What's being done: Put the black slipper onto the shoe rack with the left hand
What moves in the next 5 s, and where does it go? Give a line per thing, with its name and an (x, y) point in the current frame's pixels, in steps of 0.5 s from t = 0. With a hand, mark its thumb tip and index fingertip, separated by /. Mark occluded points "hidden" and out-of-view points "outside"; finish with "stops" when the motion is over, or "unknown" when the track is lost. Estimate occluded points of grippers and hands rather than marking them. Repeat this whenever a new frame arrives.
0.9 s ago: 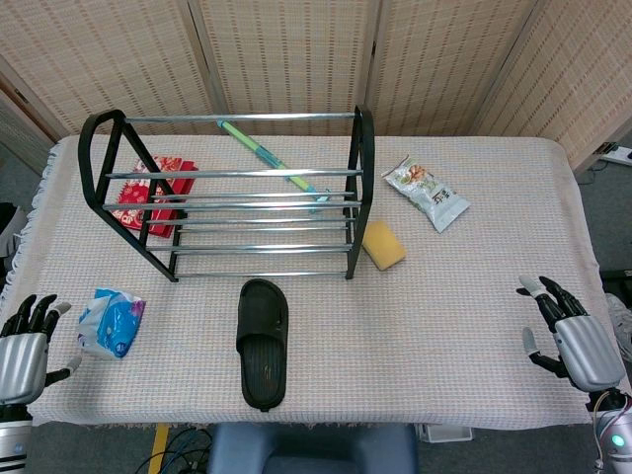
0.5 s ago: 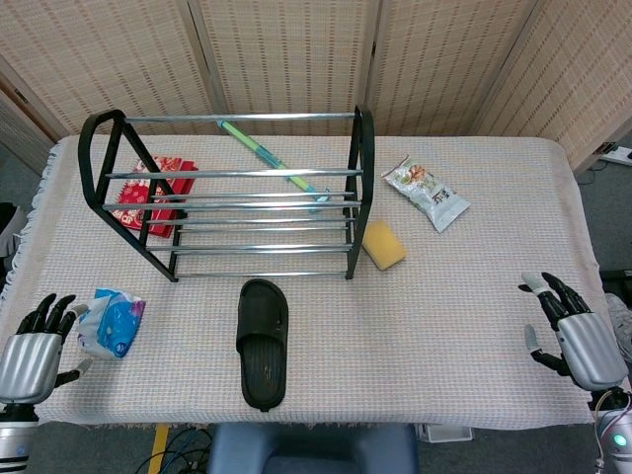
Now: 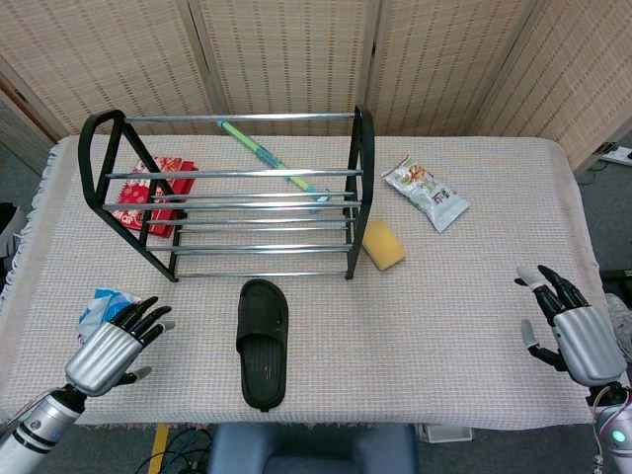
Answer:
black slipper: (263, 345) (263, 345) (263, 345) (263, 345) (263, 345) (263, 345) (262, 345) (264, 345) (253, 341) (249, 323) (250, 285)
left robot hand: (149, 369)/(173, 324) (213, 369)/(237, 354) (255, 382)/(279, 374) (268, 387)/(294, 387) (266, 387)/(289, 385) (269, 388)/(291, 387) (270, 387)/(292, 386) (270, 386)/(294, 386) (259, 385)/(284, 383) (257, 371)/(279, 367) (265, 332)/(286, 327)
right robot hand: (525, 321)/(519, 269) (529, 320)/(524, 266) (536, 320)/(531, 266) (545, 322)/(542, 267) stops

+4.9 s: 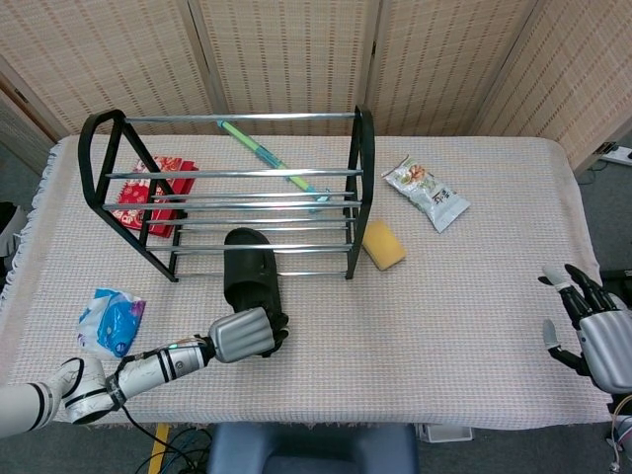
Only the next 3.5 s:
black slipper: (252, 290) (245, 263) (238, 246) (228, 236) (220, 239) (216, 248) stops
left robot hand: (266, 338)/(286, 334) (264, 307)/(283, 301) (261, 290)/(278, 284) (254, 283)/(271, 276) (246, 283)/(262, 274) (240, 286)/(257, 276) (230, 294)/(244, 284) (216, 299)/(229, 290)

